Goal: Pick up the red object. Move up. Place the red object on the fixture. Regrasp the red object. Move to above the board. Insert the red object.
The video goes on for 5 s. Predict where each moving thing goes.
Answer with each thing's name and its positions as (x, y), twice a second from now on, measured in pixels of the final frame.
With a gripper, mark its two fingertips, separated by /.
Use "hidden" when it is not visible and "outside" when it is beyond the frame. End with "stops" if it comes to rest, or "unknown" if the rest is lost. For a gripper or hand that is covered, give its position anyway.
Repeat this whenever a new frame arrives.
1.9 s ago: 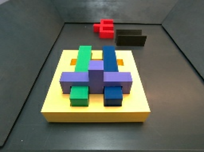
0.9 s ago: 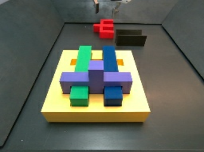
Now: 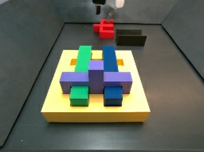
red three-pronged block: (105, 28) (105, 28) (105, 28) (105, 28) (105, 28) (105, 27) (104, 27) (104, 27) (104, 23) (104, 18) (108, 17)
robot gripper: (98, 14)/(109, 21) (100, 15)/(106, 23) (99, 18)/(101, 25) (98, 20)/(99, 27) (97, 23)/(98, 29) (97, 26)/(96, 30) (96, 26)/(95, 29) (95, 26)/(95, 29) (95, 22)/(95, 26) (95, 17)/(95, 21) (98, 17)/(98, 20)

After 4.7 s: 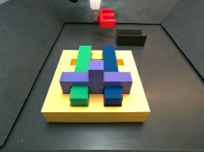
red three-pronged block: (106, 18) (111, 16) (114, 14) (116, 13) (119, 13) (121, 13) (121, 13) (122, 14) (124, 17) (124, 21) (126, 22)
robot gripper: (96, 17)/(95, 21) (99, 16)/(101, 19) (101, 14)/(104, 17) (103, 13)/(107, 16) (106, 13)/(112, 16) (108, 11)/(116, 14) (111, 11)/(121, 13) (116, 12)/(126, 13) (120, 14)/(131, 15) (124, 17)/(135, 18) (128, 18)/(138, 19)

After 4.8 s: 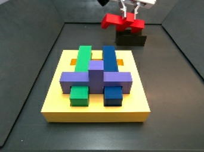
red three-pronged block: (124, 23) (130, 22) (134, 24) (136, 29) (134, 30) (134, 32) stops
robot gripper: (124, 19)/(135, 19) (132, 18)/(142, 18) (133, 18)/(144, 18) (135, 25)/(146, 25) (132, 27)/(143, 27) (129, 25)/(148, 25) (130, 21)/(152, 23) (132, 17)/(154, 19) (133, 17)/(154, 17) (133, 16)/(154, 14) (131, 14)/(154, 10)

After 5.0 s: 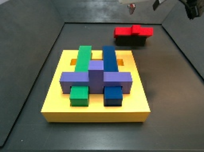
robot gripper: (131, 14)/(154, 10) (130, 14)/(153, 10) (128, 21)/(151, 18) (128, 27)/(148, 25) (129, 28)/(145, 27) (130, 29)/(142, 29) (131, 29)/(141, 29) (131, 29)/(141, 29) outside outside outside

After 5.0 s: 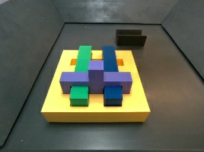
red three-pronged block: hidden hidden hidden (106, 0) (104, 0) (103, 0) (102, 0) (102, 0) (101, 0) (100, 0) (100, 0)

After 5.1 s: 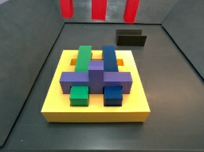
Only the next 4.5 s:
red three-pronged block: (100, 0) (103, 24) (103, 31) (98, 34) (97, 36) (98, 34) (97, 39) (96, 45) (96, 50) (96, 53)
robot gripper: outside (94, 17)/(113, 17) (93, 27)/(111, 26) (89, 31)/(106, 30) (88, 33)/(105, 32) (89, 31)/(105, 30) (88, 36)/(104, 35) (88, 43)/(103, 42) (88, 48)/(103, 47) (88, 50)/(103, 50)

